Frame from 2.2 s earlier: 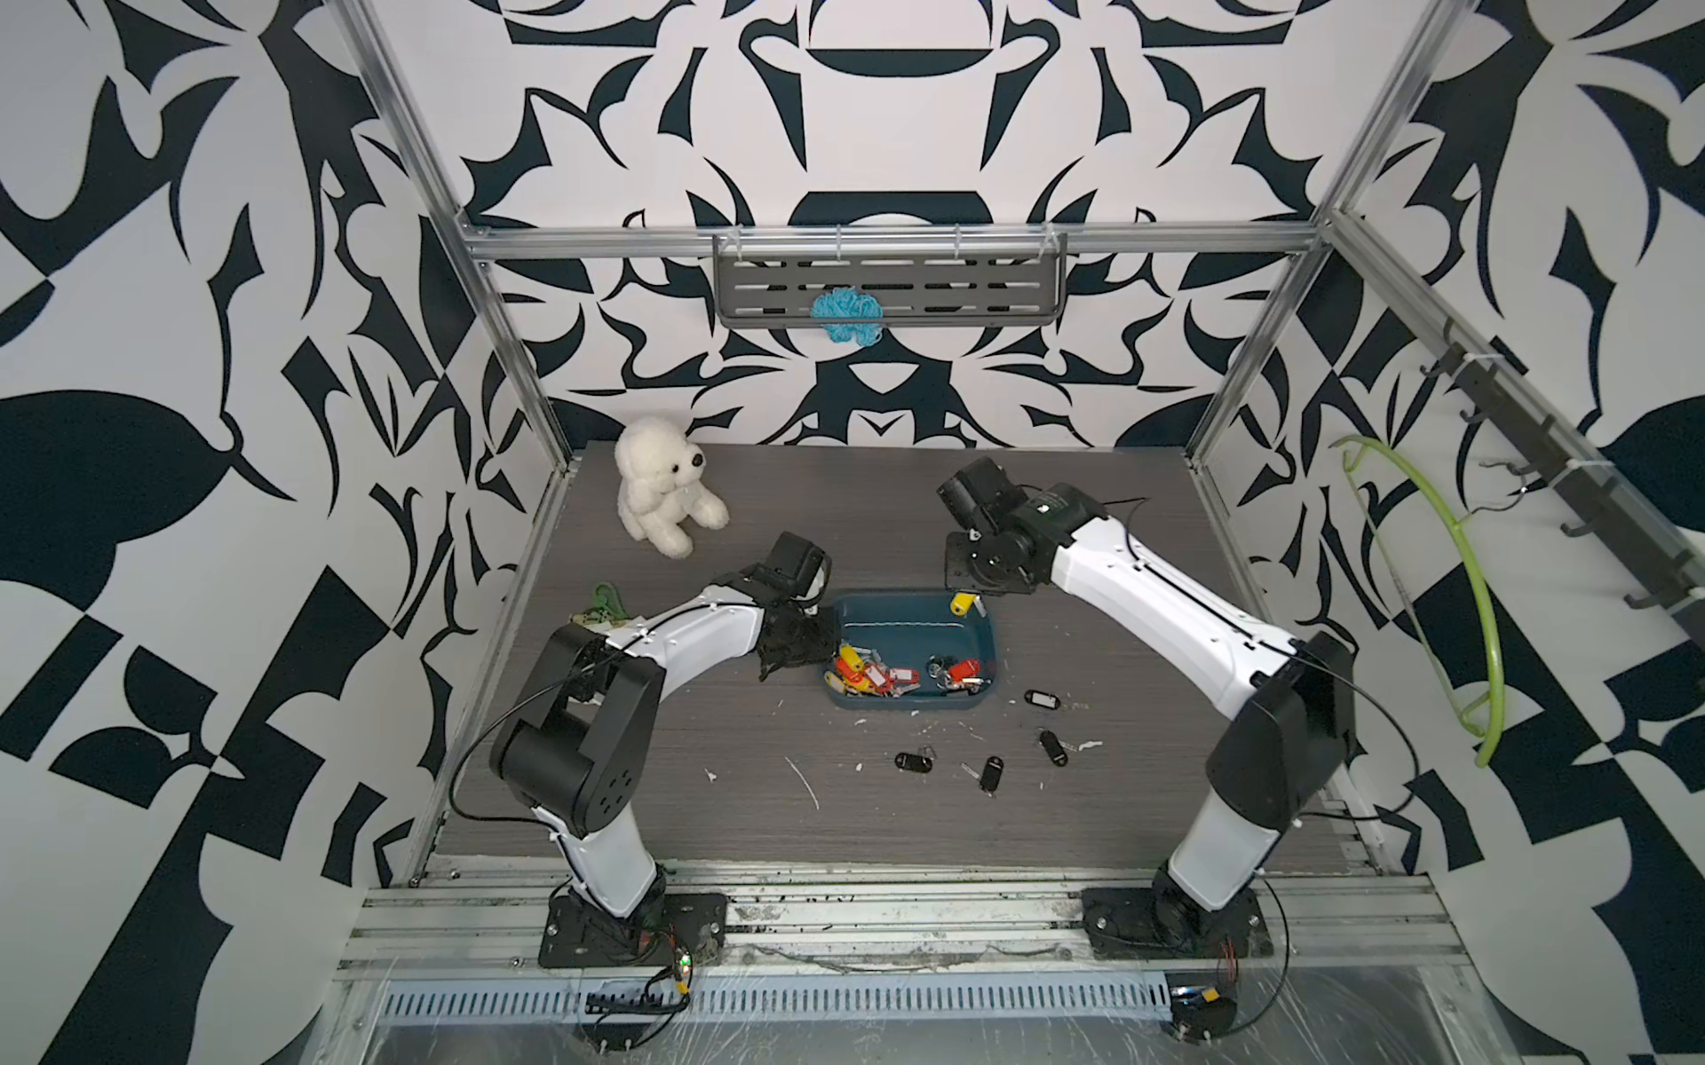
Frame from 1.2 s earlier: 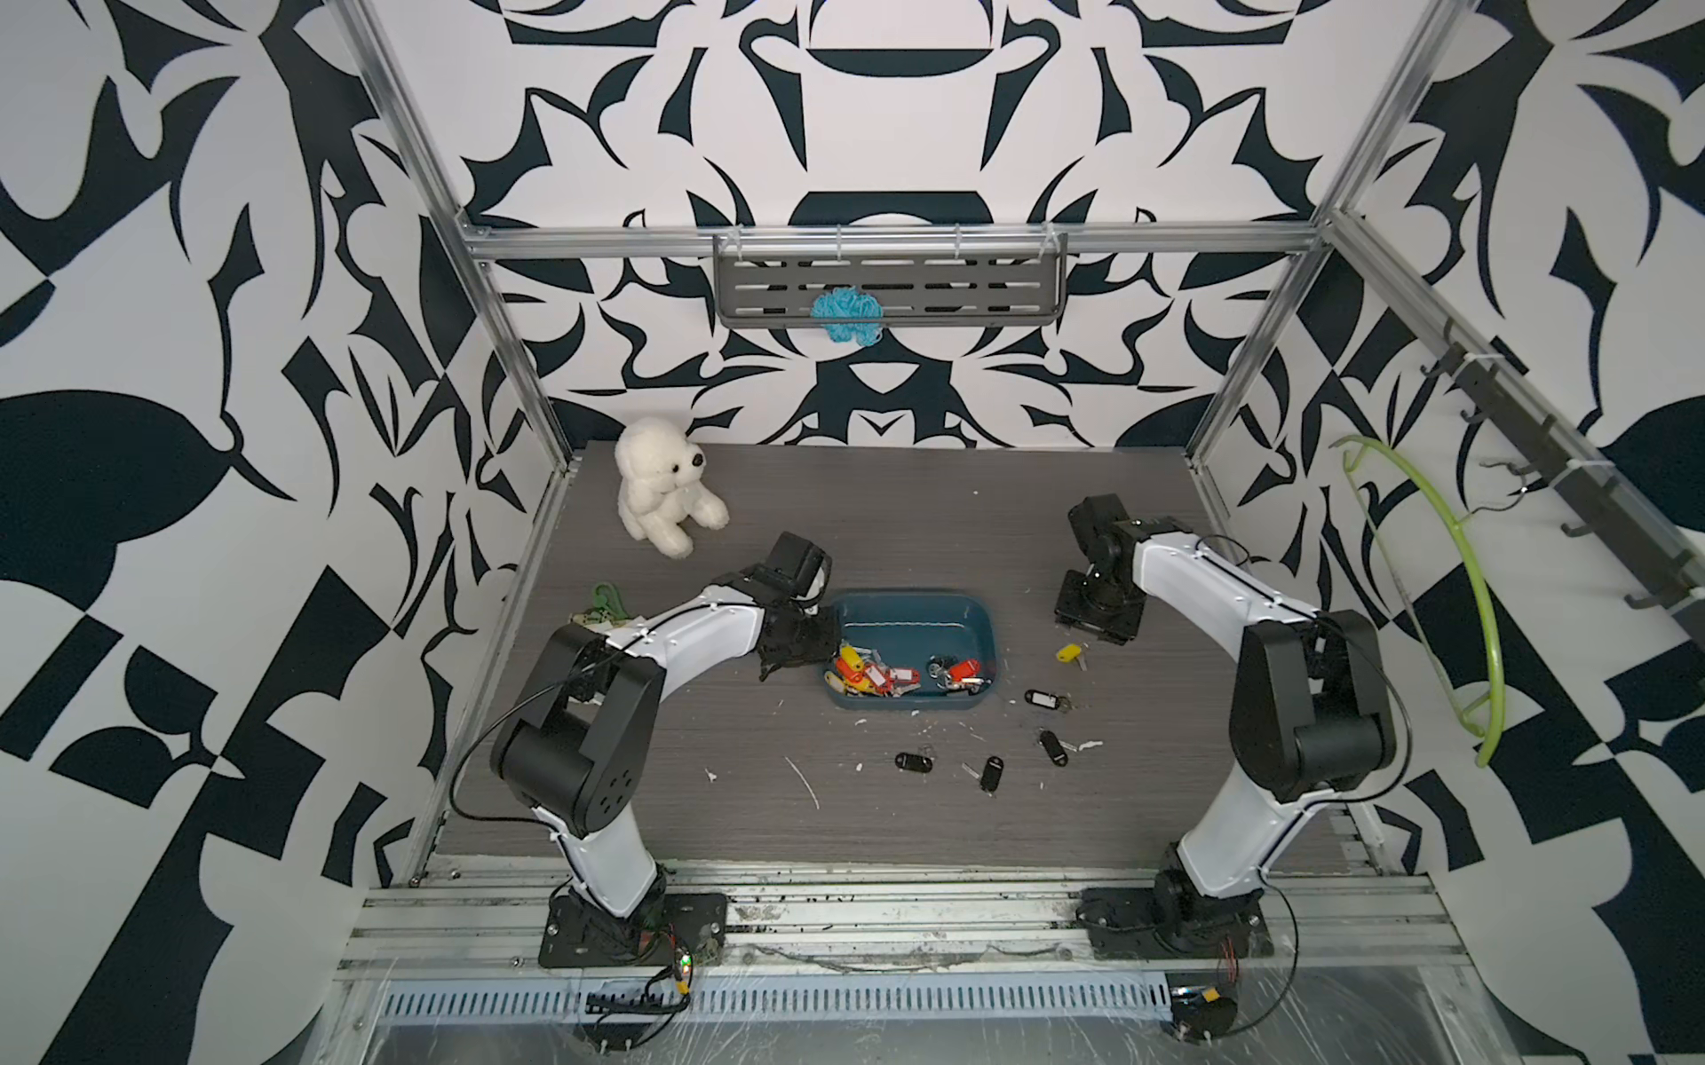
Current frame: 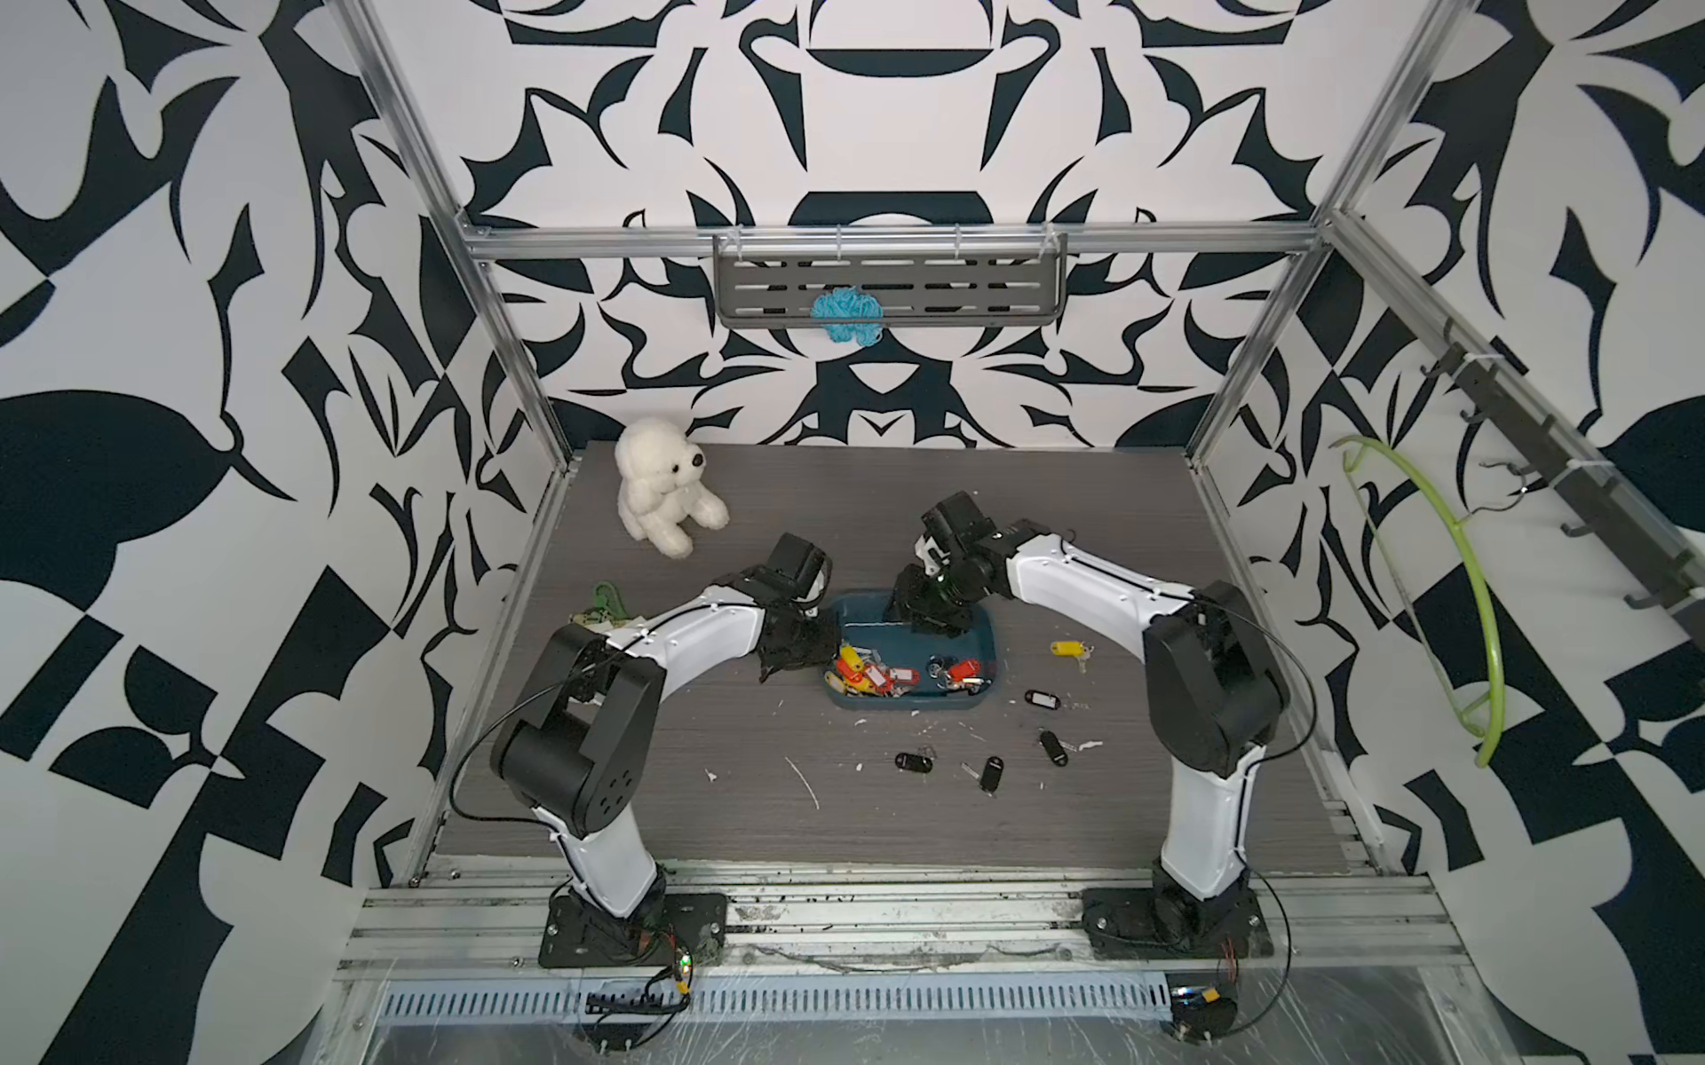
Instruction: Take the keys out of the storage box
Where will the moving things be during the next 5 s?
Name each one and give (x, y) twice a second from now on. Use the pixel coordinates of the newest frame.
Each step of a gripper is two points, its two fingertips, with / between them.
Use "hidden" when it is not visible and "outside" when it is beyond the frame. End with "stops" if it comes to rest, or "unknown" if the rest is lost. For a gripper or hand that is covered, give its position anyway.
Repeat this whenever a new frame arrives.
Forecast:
robot's right gripper: (884, 618)/(911, 628) (846, 624)/(867, 632) (840, 638)/(856, 643) (852, 644)/(853, 644) (863, 603)/(864, 603) (852, 640)/(877, 645) (838, 647)/(869, 653) (837, 651)/(870, 658) (862, 641)/(883, 644) (868, 630)/(900, 634) (848, 630)/(881, 633)

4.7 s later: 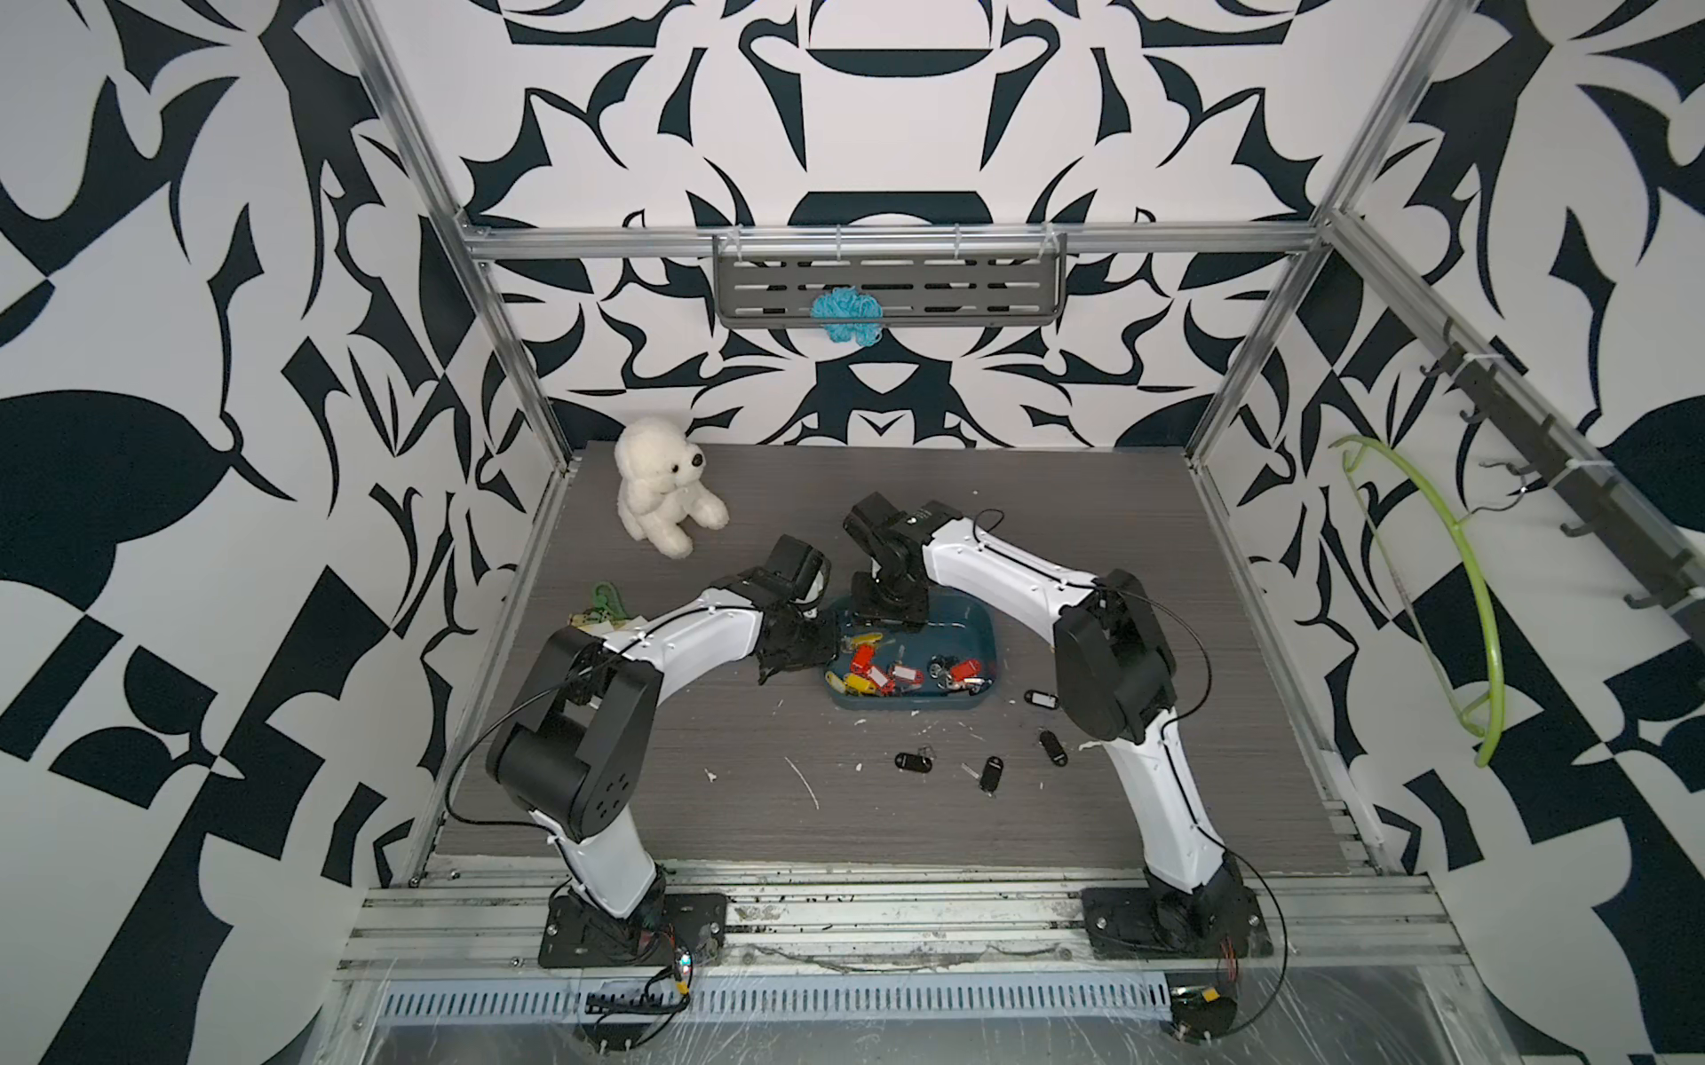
key with yellow tag: (866, 639) (863, 639) (863, 639) hidden hidden hidden hidden hidden hidden (1074, 602) (1074, 602)
robot's left gripper: (825, 657)/(838, 656) (825, 657)/(838, 656) (825, 657)/(838, 656) (825, 660)/(838, 658) (825, 661)/(838, 659) (826, 661)/(838, 659) (826, 661)/(839, 659) (826, 661)/(839, 659) (826, 662)/(839, 660) (810, 654)/(850, 650) (846, 587)/(896, 596)
robot's right gripper: (856, 626)/(890, 630) (851, 638)/(884, 640) (850, 638)/(881, 642) (848, 638)/(876, 642) (855, 634)/(871, 637) (861, 633)/(862, 633) (880, 606)/(882, 607) (988, 555)/(990, 556) (1072, 593)/(1073, 594) (1054, 594)/(1086, 608) (1066, 587)/(1093, 599)

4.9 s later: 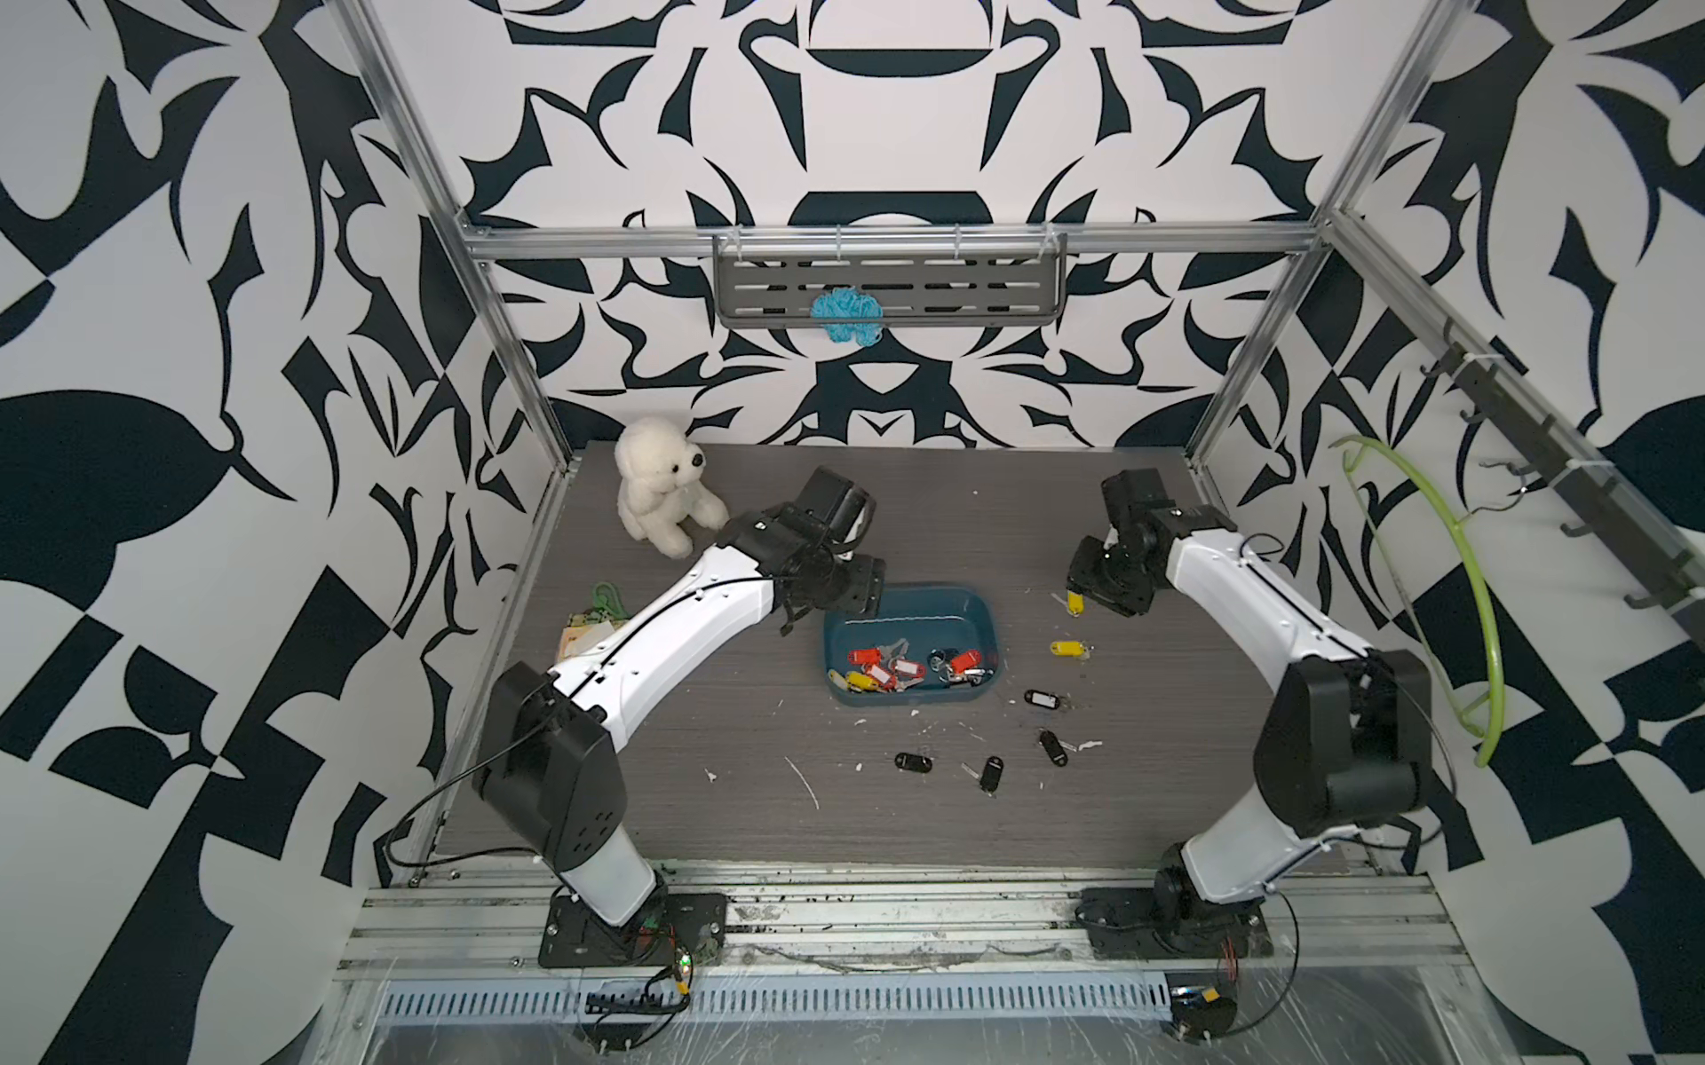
key with red tag: (871, 655) (871, 655) (871, 655) (871, 655) (871, 655) (871, 652) (874, 652) (874, 652) (882, 647) (858, 604) (748, 701)
robot's left gripper: (831, 589)/(881, 596) (887, 651)/(926, 650) (878, 659)/(913, 651) (857, 657)/(890, 647) (859, 657)/(890, 649) (864, 647)/(892, 641) (868, 649)/(887, 646) (880, 648)/(881, 647) (887, 640)/(888, 640) (845, 592)/(847, 592) (748, 697)/(750, 697)
robot's right gripper: (1071, 586)/(1098, 599) (1040, 641)/(1061, 648) (1024, 645)/(1048, 653) (1016, 646)/(1040, 654) (1014, 649)/(1038, 657) (1014, 649)/(1037, 657) (1014, 651)/(1036, 658) (1014, 651)/(1035, 658) (1014, 651)/(1035, 658) (1012, 650)/(1032, 656) (986, 641)/(1005, 645)

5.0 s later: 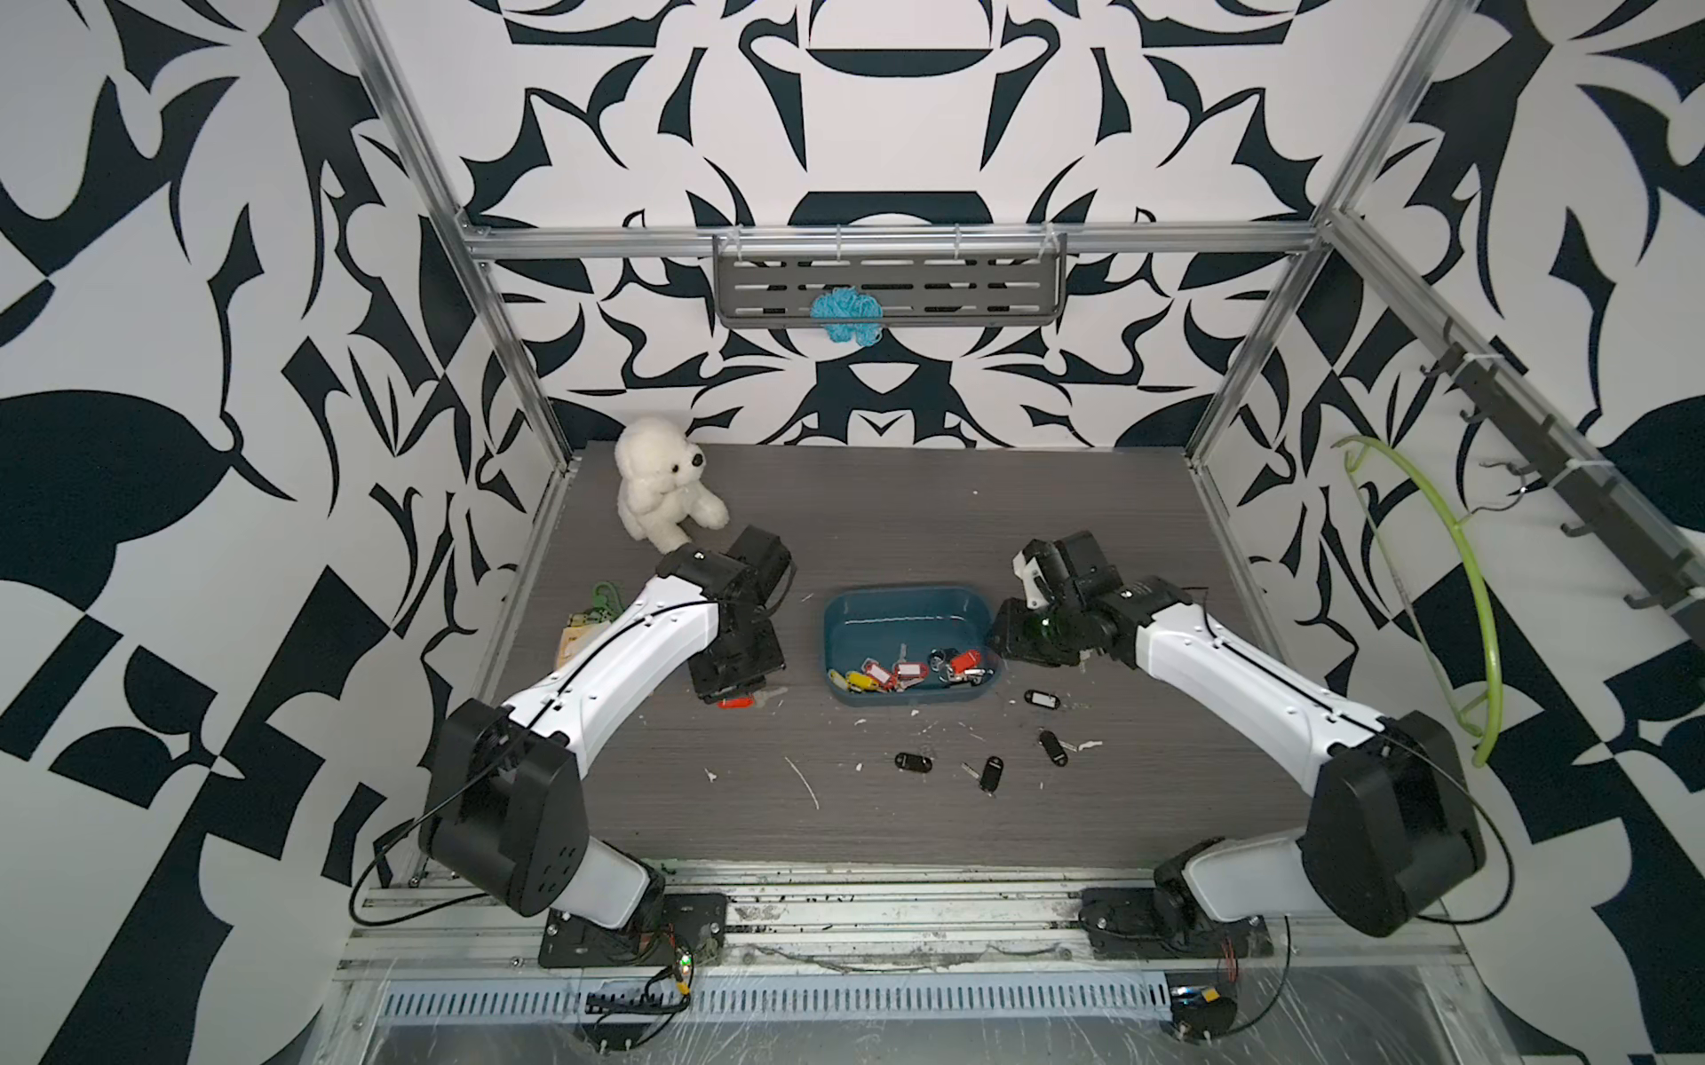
key with black tag: (943, 658) (943, 658) (943, 658) (943, 658) (944, 655) (963, 622) (1060, 625) (1148, 676) (1130, 668) stops
robot's left gripper: (747, 691)/(749, 691) (753, 703)/(781, 693) (749, 690)/(795, 674) (759, 667)/(804, 651) (766, 666)/(808, 649) (770, 663)/(809, 647) (794, 635)/(835, 622) (857, 601)/(899, 598) (892, 637)/(930, 640) (882, 648)/(918, 652) (879, 667)/(907, 667)
robot's right gripper: (987, 640)/(1007, 645) (972, 627)/(997, 632) (934, 631)/(959, 634) (927, 649)/(949, 651) (937, 654)/(938, 654) (939, 613)/(939, 613) (1070, 584)/(1071, 584) (1144, 664)/(1144, 664) (1126, 659)/(1165, 682) (1119, 650)/(1155, 672) (1112, 649)/(1146, 670)

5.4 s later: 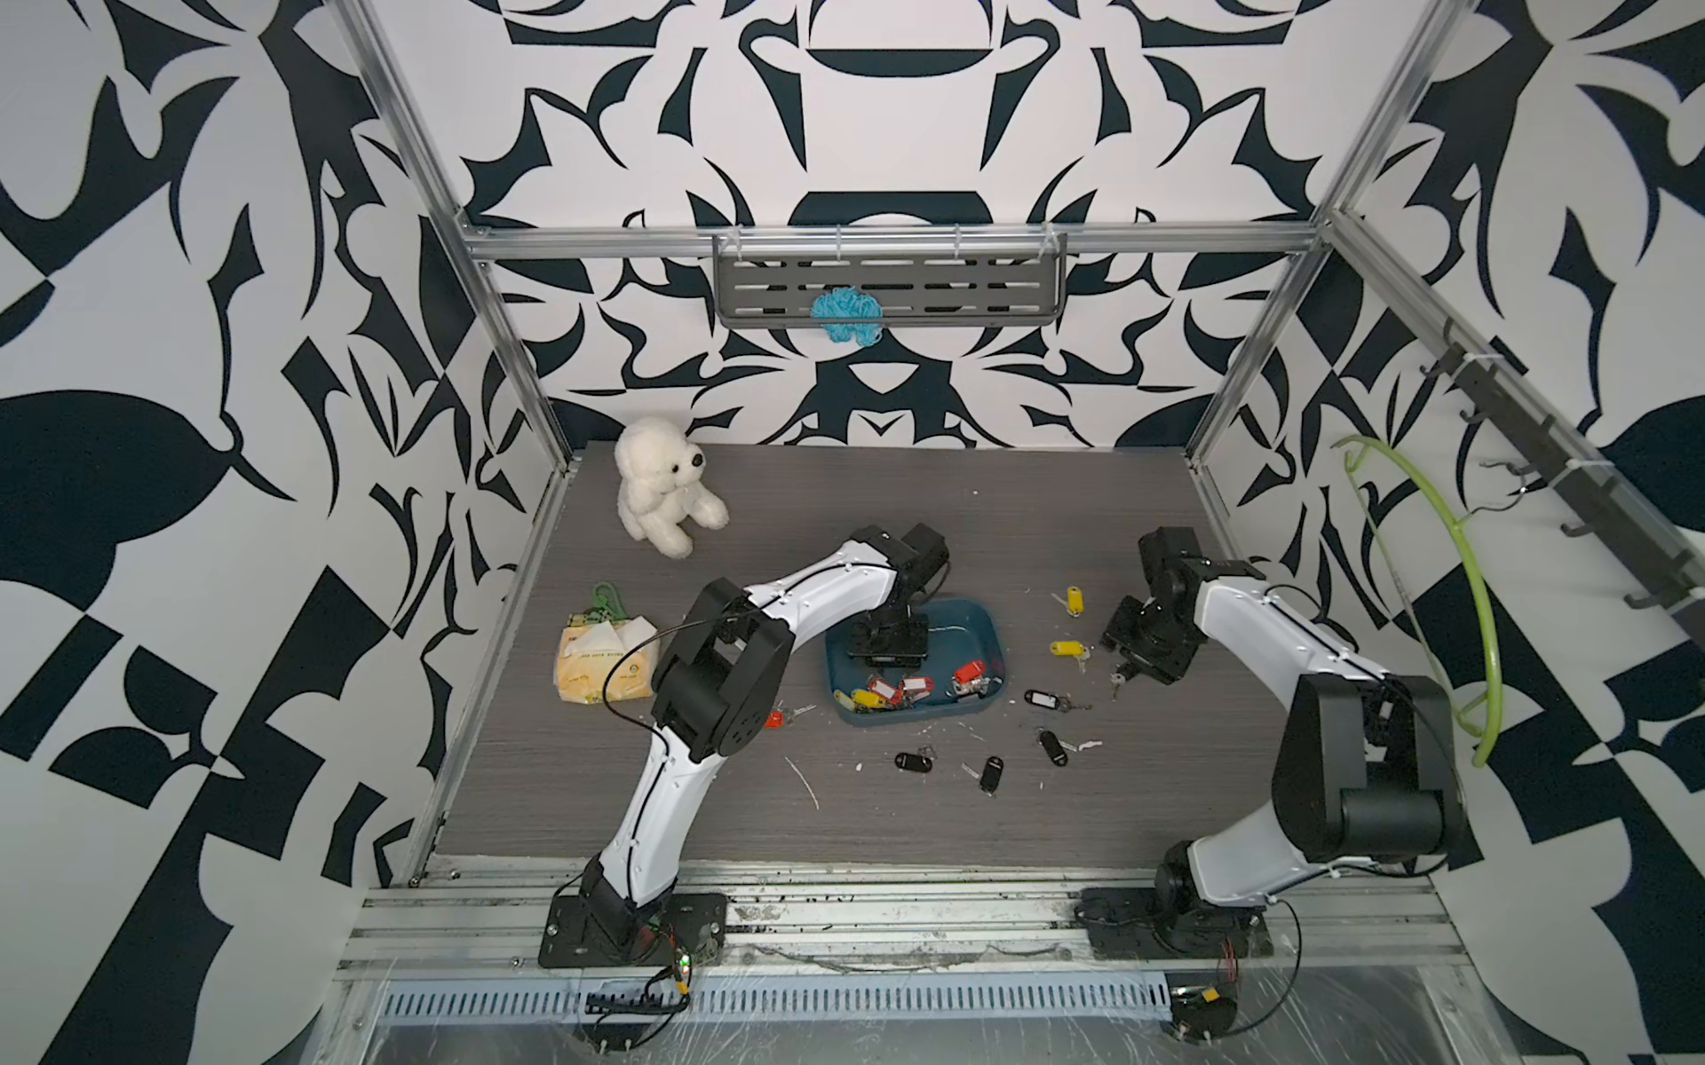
key with red and white tag: (914, 682) (914, 683) (914, 684) (914, 684) (910, 676) hidden hidden hidden (752, 667) (720, 715) (724, 722)
robot's left gripper: (883, 675)/(909, 676) (889, 677)/(924, 680) (886, 693)/(918, 696) (890, 692)/(914, 693) (892, 684)/(911, 686) (900, 667)/(901, 668) (894, 653)/(895, 653) (881, 607)/(883, 607) (763, 665)/(765, 665) (725, 724)/(727, 723) (696, 740)/(763, 721)
robot's right gripper: (1110, 649)/(1144, 670) (1110, 645)/(1143, 666) (1104, 653)/(1137, 673) (1100, 653)/(1132, 673) (1098, 653)/(1129, 673) (1098, 655)/(1128, 673) (1102, 653)/(1132, 672) (1104, 648)/(1134, 667) (1038, 635)/(1069, 647) (961, 620)/(992, 627) (910, 639)/(946, 643)

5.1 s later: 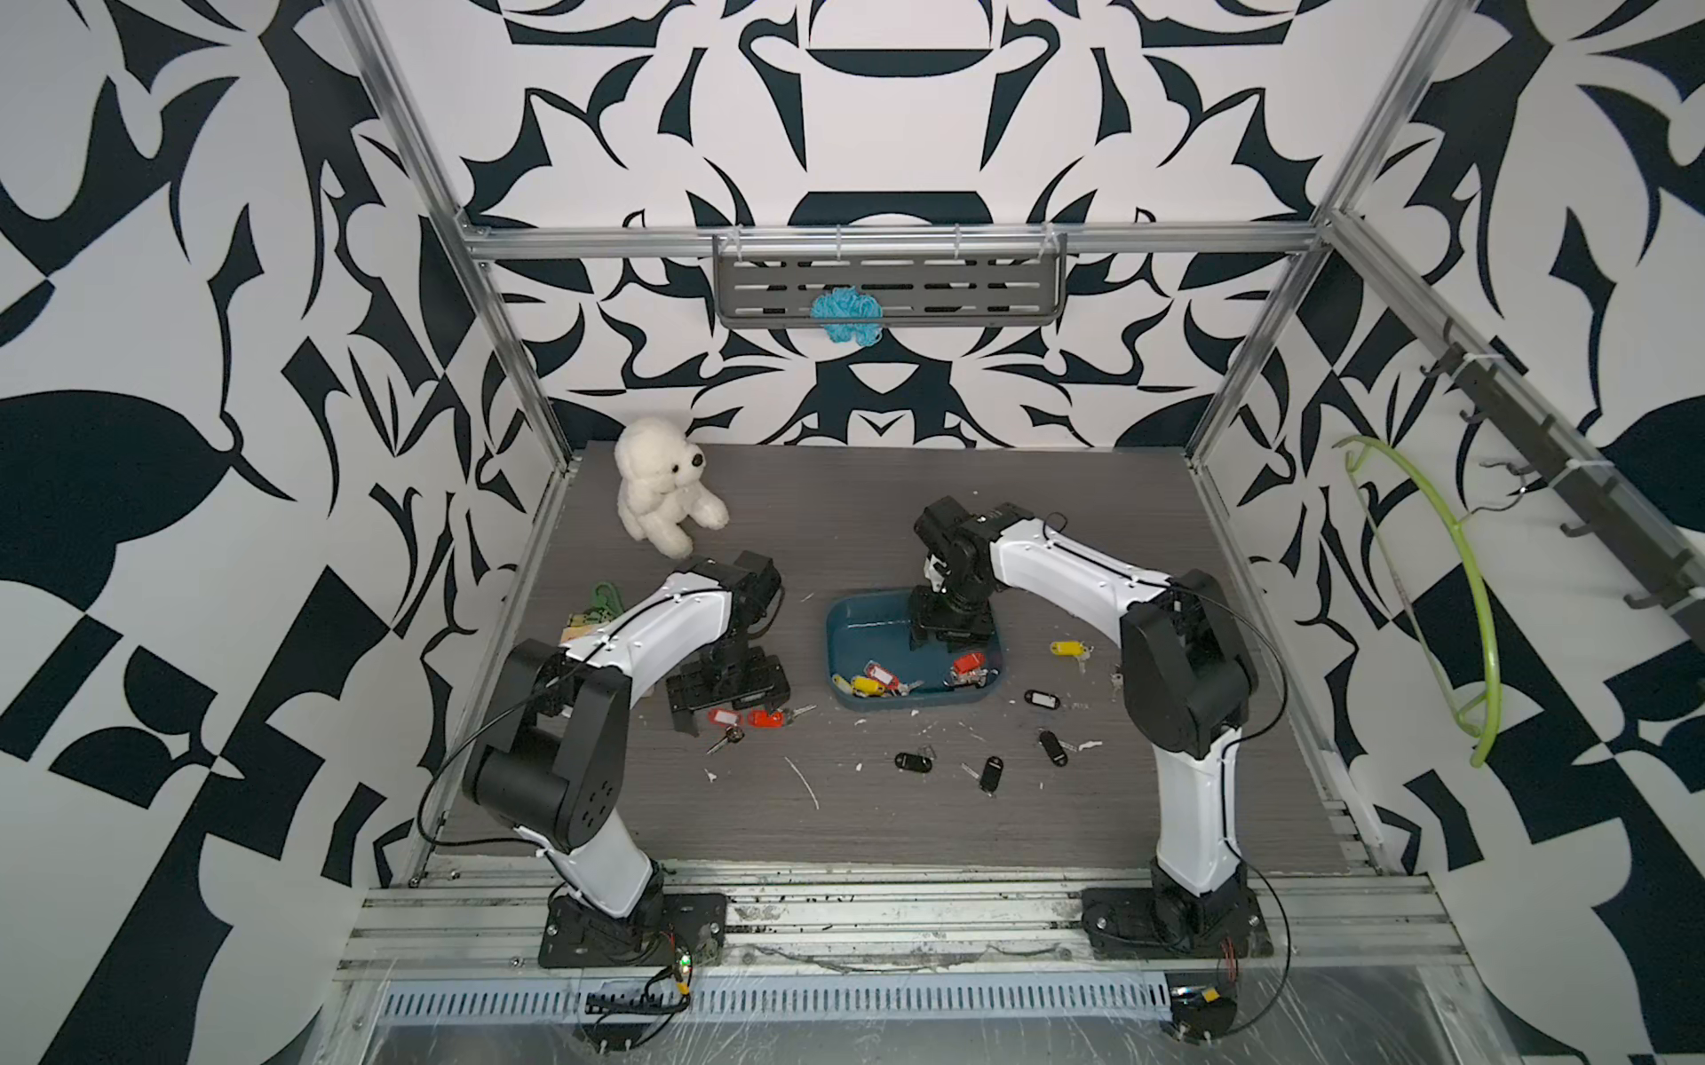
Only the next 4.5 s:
robot's left gripper: (697, 732)/(767, 712) (709, 675)/(777, 654) (717, 672)/(784, 650) (721, 679)/(786, 657) stops
robot's right gripper: (912, 647)/(948, 650) (879, 682)/(920, 681) (862, 685)/(906, 679) (875, 678)/(880, 677) (896, 632)/(896, 632) (861, 656)/(895, 655) (827, 659)/(860, 657) (835, 655)/(863, 651) (836, 648)/(861, 645) (847, 648)/(858, 647)

